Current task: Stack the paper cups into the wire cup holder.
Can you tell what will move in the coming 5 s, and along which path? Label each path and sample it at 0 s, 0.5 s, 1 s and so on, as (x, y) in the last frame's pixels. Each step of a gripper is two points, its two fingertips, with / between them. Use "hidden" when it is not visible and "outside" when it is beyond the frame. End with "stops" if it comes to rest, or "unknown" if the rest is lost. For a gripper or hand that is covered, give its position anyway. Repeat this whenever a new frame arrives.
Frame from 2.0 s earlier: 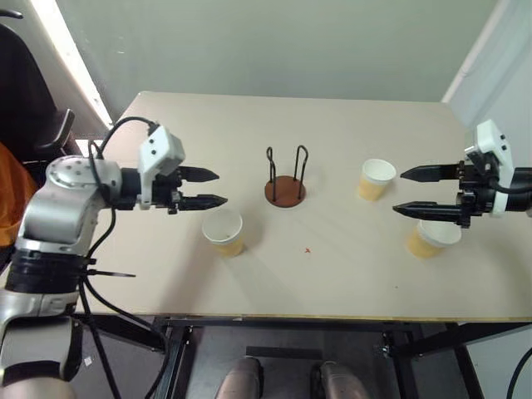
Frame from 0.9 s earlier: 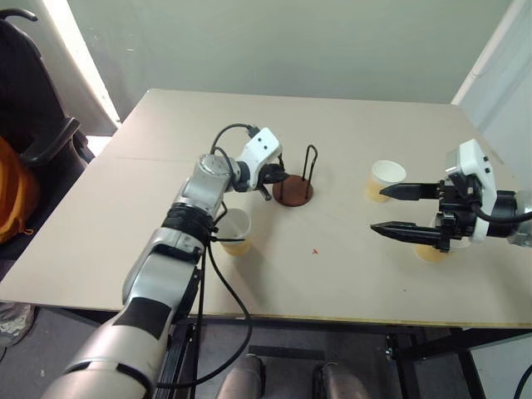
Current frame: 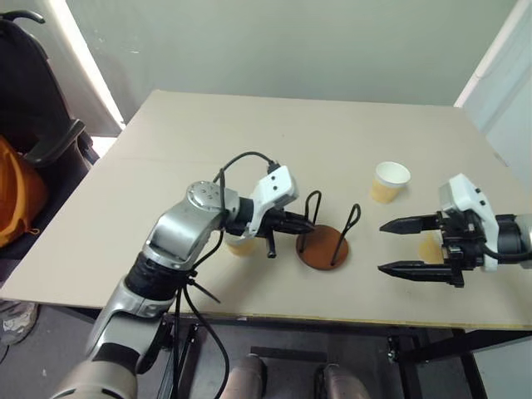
wire cup holder with round wooden base: (325, 236) (323, 243) (323, 243) (323, 243) (317, 244) stops
yellow and white paper cup: (441, 239) (441, 239) (441, 239) (441, 239) (441, 239) (427, 218) (347, 187) (329, 214) (319, 239) stops
yellow and white paper cup: (386, 181) (386, 181) (386, 181) (386, 181) (378, 180) (378, 180) (378, 180) (378, 180) (377, 180) (373, 177) (378, 179)
yellow and white paper cup: (233, 232) (233, 232) (233, 232) (229, 238) (229, 238) (224, 239) (224, 239) (224, 239) (223, 238) (219, 238) (219, 238)
left gripper: (312, 223)/(315, 229) (313, 233)/(317, 240) (291, 230)/(298, 260) (236, 174)/(249, 209) (266, 172)/(274, 217) (247, 167)/(254, 212) (236, 169)/(244, 214) (238, 176)/(245, 221) (248, 161)/(258, 205) (253, 143)/(271, 181) (252, 150)/(269, 188)
right gripper: (379, 229)/(377, 268) (377, 233)/(376, 272) (394, 224)/(390, 261) (459, 221)/(448, 254) (441, 231)/(433, 259) (433, 219)/(424, 226) (363, 188)/(355, 202) (340, 209)/(343, 221) (345, 172)/(352, 213) (385, 160)/(372, 188) (375, 185)/(367, 195)

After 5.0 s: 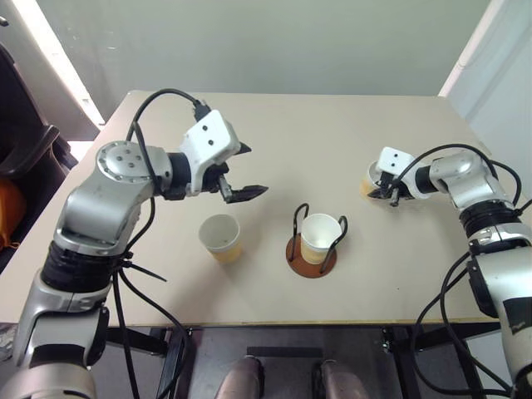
yellow and white paper cup: (378, 179) (348, 132) (330, 208) (324, 217) (317, 229) (315, 231) (315, 231) (315, 231) (322, 231) (327, 233) (327, 233)
yellow and white paper cup: (219, 238) (219, 238) (219, 238) (219, 238) (219, 238) (219, 238) (219, 238) (216, 235) (293, 186) (317, 198) (324, 208)
left gripper: (252, 150)/(269, 188) (249, 152)/(265, 190) (256, 175)/(263, 220) (246, 191)/(249, 238) (240, 198)/(242, 245) (226, 190)/(228, 229) (226, 206)/(226, 238) (222, 212)/(228, 222) (307, 155)/(310, 168) (335, 173)/(337, 185) (333, 184)/(333, 197)
right gripper: (375, 185)/(367, 195) (368, 131)/(347, 152) (340, 210)/(332, 227) (330, 212)/(332, 234) (318, 214)/(331, 243) (278, 175)/(280, 216) (274, 173)/(269, 213) (295, 187)/(293, 227) (386, 174)/(382, 214) (409, 186)/(401, 225) (416, 191)/(407, 230)

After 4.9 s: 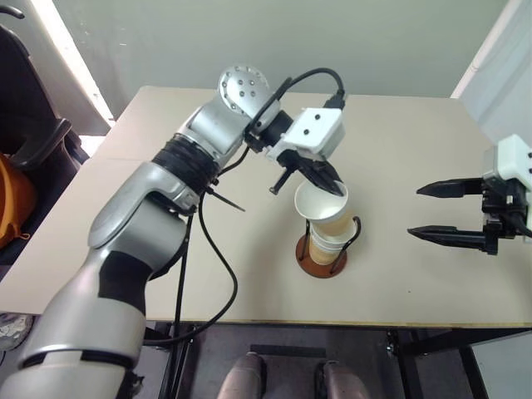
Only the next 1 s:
yellow and white paper cup: (323, 206) (326, 216) (329, 225)
left gripper: (343, 184)/(343, 195) (293, 184)/(292, 205) (244, 185)/(241, 215)
right gripper: (416, 192)/(407, 231) (418, 189)/(410, 226) (419, 186)/(413, 221)

